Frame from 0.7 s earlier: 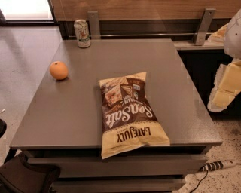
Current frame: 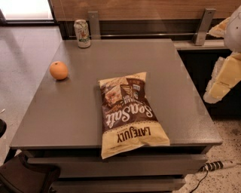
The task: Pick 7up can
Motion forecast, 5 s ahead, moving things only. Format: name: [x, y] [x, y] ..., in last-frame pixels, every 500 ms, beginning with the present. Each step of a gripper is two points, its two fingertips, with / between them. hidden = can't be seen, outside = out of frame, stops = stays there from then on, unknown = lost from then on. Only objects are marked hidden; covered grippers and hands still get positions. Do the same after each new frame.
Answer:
robot gripper: [208, 100]/[209, 33] [192, 83]/[207, 27] [175, 66]/[204, 20] [161, 44]/[201, 11] [158, 32]/[198, 7] [151, 31]/[193, 4] [126, 35]/[168, 6] [102, 38]/[140, 11] [86, 36]/[122, 17] [79, 32]/[114, 18] [77, 34]/[111, 20]

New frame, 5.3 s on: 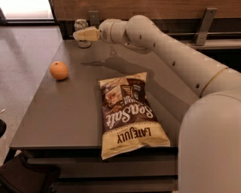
7up can: [82, 34] [82, 34] [82, 34] [82, 34] [82, 34] [82, 34] [81, 34] [80, 34] [79, 34] [82, 30] [89, 23]
robot gripper: [75, 36]/[107, 21] [76, 37]/[106, 22] [77, 38]/[104, 23] [73, 35]/[100, 21] [70, 34]/[97, 19] [69, 34]/[91, 22] [72, 32]/[81, 26] [71, 32]/[80, 27] [71, 32]/[79, 27] [73, 29]/[82, 23] [79, 20]/[88, 15]

